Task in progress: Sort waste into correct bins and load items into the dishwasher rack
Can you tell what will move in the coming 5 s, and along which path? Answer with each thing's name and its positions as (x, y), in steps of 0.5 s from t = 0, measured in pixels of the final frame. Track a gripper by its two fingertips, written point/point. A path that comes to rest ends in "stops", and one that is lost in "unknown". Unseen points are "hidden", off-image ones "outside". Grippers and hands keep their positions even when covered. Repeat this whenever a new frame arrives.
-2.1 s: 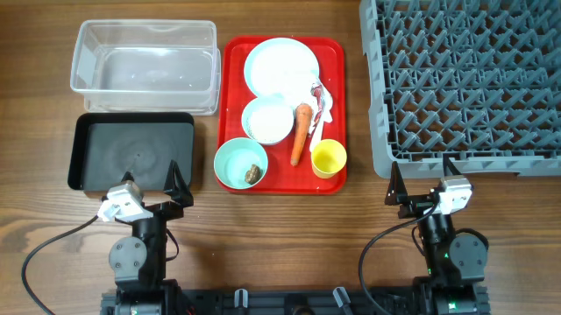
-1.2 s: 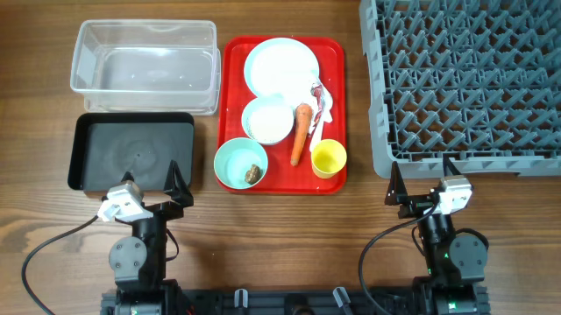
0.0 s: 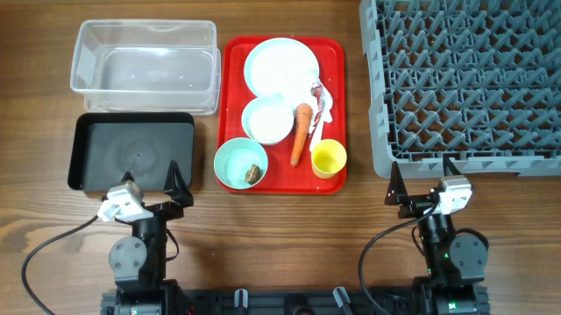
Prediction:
green bowl: (240, 163) (240, 163) (240, 163) (240, 163) (240, 163) (240, 163) (240, 163) (240, 163) (238, 162) (221, 157) (172, 140)
brown food scrap: (252, 174) (252, 174) (252, 174) (252, 174) (252, 174) (252, 174) (252, 176) (251, 176) (247, 175) (227, 168) (169, 142)
robot's left gripper: (131, 172)/(172, 162) (131, 172)/(172, 162) (131, 172)/(172, 162) (127, 161)/(172, 155) (125, 114)/(173, 103) (208, 114)/(252, 114) (270, 158)/(290, 162) (261, 161)/(274, 162) (266, 159)/(266, 160) (258, 145)/(258, 145) (184, 114)/(184, 114)
robot's right gripper: (395, 162)/(443, 157) (395, 162)/(443, 157) (396, 162)/(445, 157) (416, 157)/(475, 148) (418, 100)/(483, 80) (382, 43)/(431, 32) (372, 67)/(414, 62) stops

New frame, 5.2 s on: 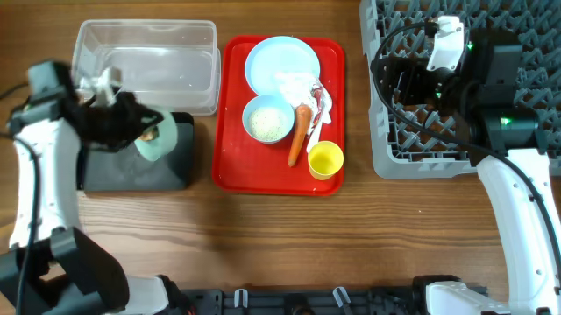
green bowl: (155, 135) (145, 136) (151, 136) (201, 142) (229, 153) (236, 159) stops
brown food scrap: (149, 134) hidden (141, 172) hidden (139, 180) (139, 180) hidden hidden (139, 180) stops
light blue bowl: (268, 119) (268, 119) (268, 119) (268, 119) (268, 119) (268, 119) (268, 119) (268, 119) (267, 116) (208, 123) (156, 131)
white rice: (267, 123) (267, 123) (267, 123) (267, 123) (267, 123) hidden hidden hidden hidden (167, 135) hidden
robot's left gripper: (165, 116)/(165, 116) (136, 126)/(136, 126) (137, 127)/(137, 127) (207, 121)/(207, 121) (261, 160)/(261, 160) (250, 157)/(270, 160) (266, 125)/(286, 138) (271, 129)/(285, 138) (280, 126)/(280, 126) (246, 102)/(246, 102) (156, 123)/(156, 123)

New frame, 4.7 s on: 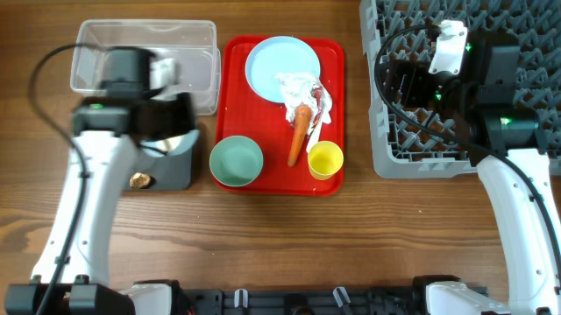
light blue bowl: (168, 129) (147, 131) (127, 141) (120, 144) (122, 141) (126, 134) (155, 113) (238, 100) (246, 110) stops
white rice: (167, 135) hidden (110, 168) (111, 167) (113, 166) (114, 164) stops
robot's left gripper: (195, 117)/(195, 117) (153, 120)/(153, 120) (127, 124)/(127, 124) (106, 119)/(106, 119) (104, 117)/(104, 117) (107, 119)/(107, 119) (147, 94)/(147, 94) (267, 101)/(267, 101) (267, 120)/(274, 122) (263, 106)/(293, 116) (289, 103)/(323, 119)

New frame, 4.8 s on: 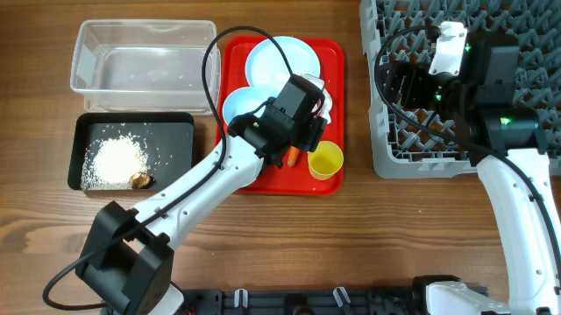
crumpled white napkin: hidden (300, 99) (300, 99) (300, 99) (300, 99) (282, 60) hidden (160, 76) stops
carrot: (299, 134) (299, 134) (299, 134) (299, 134) (299, 134) (309, 136) stops
robot's left gripper: (287, 111)/(317, 125) (272, 67)/(310, 83) (289, 74)/(320, 91) (298, 85)/(319, 98) (309, 92)/(309, 92) (298, 29)/(298, 29) (176, 8)/(177, 8) (173, 25)/(216, 27) (293, 72)/(326, 93) (297, 88)/(317, 103) (297, 94)/(302, 98)

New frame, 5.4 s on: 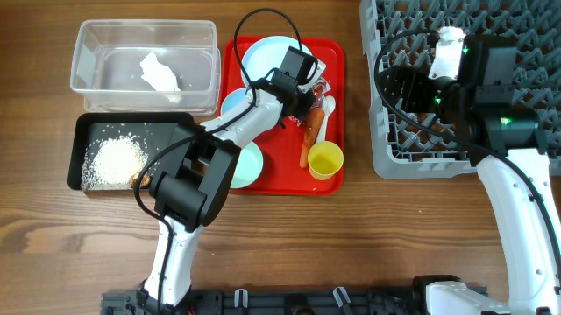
crumpled white tissue: (303, 89) (305, 88) (307, 85) (308, 64) (259, 27) (200, 60) (186, 69) stops
red foil wrapper: (310, 101) (310, 101) (310, 102) (312, 102) (312, 102) (312, 102) (312, 102) (312, 102) (312, 102) (312, 101) (224, 50)
robot's left gripper: (296, 91)/(304, 97) (299, 91)/(306, 96) (304, 87)/(304, 87) (307, 69)/(312, 72) (269, 40)/(269, 40) (158, 50)/(191, 46) (280, 54)/(315, 78) (286, 84)/(309, 105) (286, 87)/(303, 102) (298, 100)/(298, 100) (223, 39)/(223, 39)

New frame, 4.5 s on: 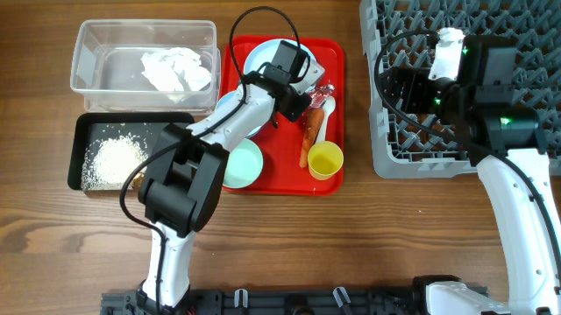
red foil wrapper: (312, 101) (224, 50) (188, 40) (188, 56) (188, 69) stops
yellow cup: (325, 160) (325, 160) (325, 160) (325, 160) (325, 160) (323, 157) (322, 155) (295, 88) (298, 67) (309, 63) (316, 57)
robot's left gripper: (298, 100)/(298, 100) (223, 39)/(223, 39) (160, 65)/(196, 61) (247, 89)/(284, 100) (298, 131)/(327, 145) (306, 155)/(318, 163) (312, 150)/(312, 150) (273, 62)/(273, 62) (289, 64)/(289, 65) stops
robot's right gripper: (380, 78)/(424, 80) (380, 78)/(424, 80) (380, 78)/(424, 80) (380, 78)/(424, 80) (380, 78)/(424, 80) (380, 79)/(424, 81) (380, 78)/(423, 80) (344, 47)/(373, 23) (321, 75)/(324, 51) (306, 78)/(306, 62) (329, 65)/(330, 51)

